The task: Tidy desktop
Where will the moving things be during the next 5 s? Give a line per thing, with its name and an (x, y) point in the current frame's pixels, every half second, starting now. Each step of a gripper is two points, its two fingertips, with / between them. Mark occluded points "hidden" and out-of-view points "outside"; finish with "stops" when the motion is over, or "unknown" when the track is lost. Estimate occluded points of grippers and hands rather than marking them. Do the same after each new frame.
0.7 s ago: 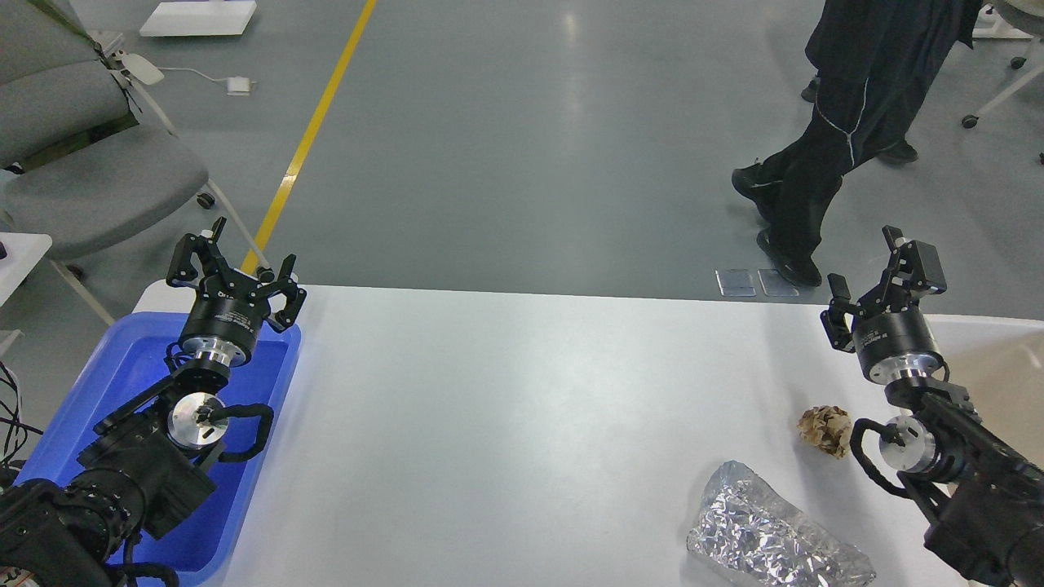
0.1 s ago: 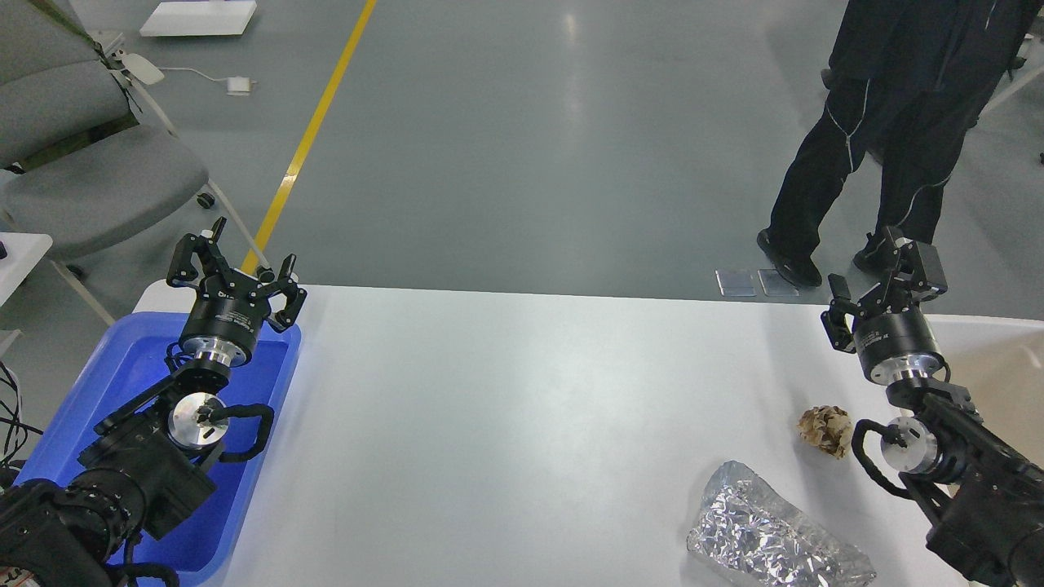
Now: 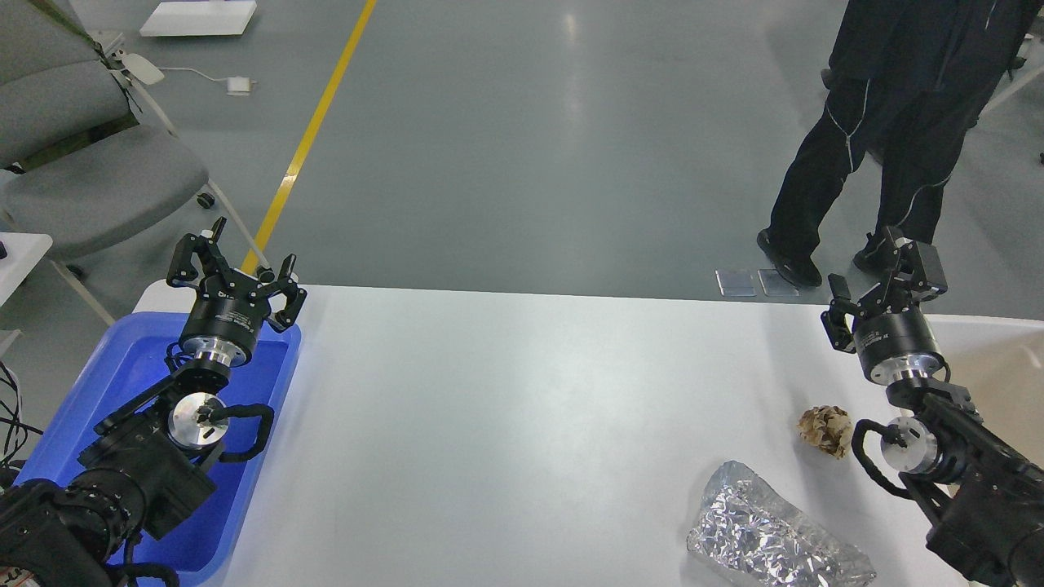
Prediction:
crumpled silver foil bag: (772, 532) (772, 532) (772, 532) (772, 532) (772, 532) (772, 532) (772, 532) (772, 532) (766, 525) (771, 501) (812, 419)
robot's right gripper: (909, 235)/(857, 277) (899, 230)/(850, 275) (882, 204)/(846, 260) (809, 247)/(829, 292) (788, 391)/(835, 388) (787, 487)/(829, 451) (763, 515)/(803, 476) (778, 505)/(778, 505) (781, 508)/(781, 508) (789, 486)/(789, 486) (844, 416)/(844, 416)

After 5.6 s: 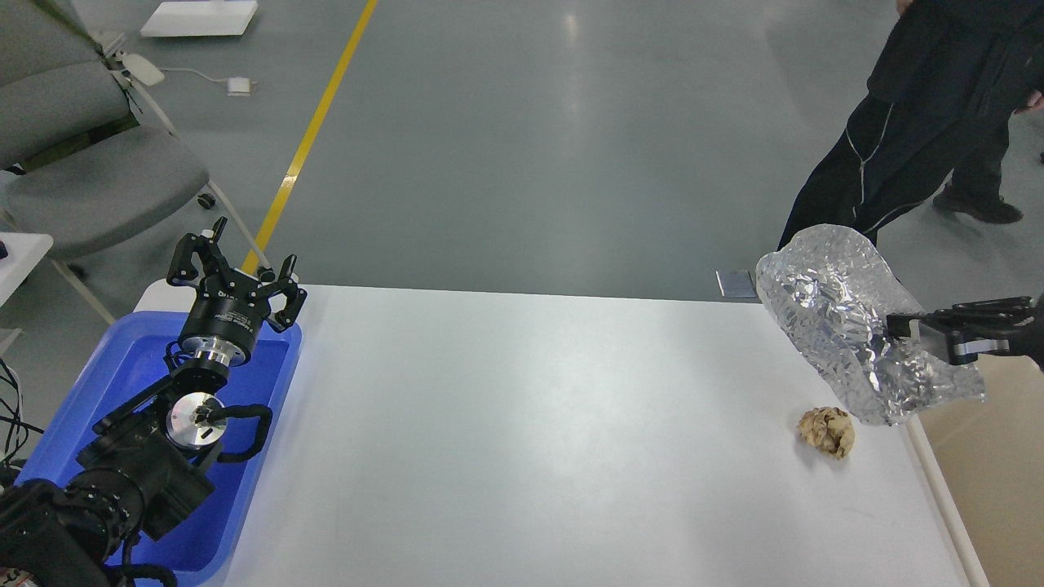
crumpled silver foil bag: (860, 326) (937, 290) (1018, 309) (1035, 368) (1029, 417) (1017, 443) hidden hidden hidden hidden hidden
robot's right gripper: (877, 301)/(877, 301) (940, 279)/(940, 279) (1035, 315)/(1035, 315) outside outside outside outside outside outside (1025, 230)/(971, 288) (940, 213)/(877, 259)

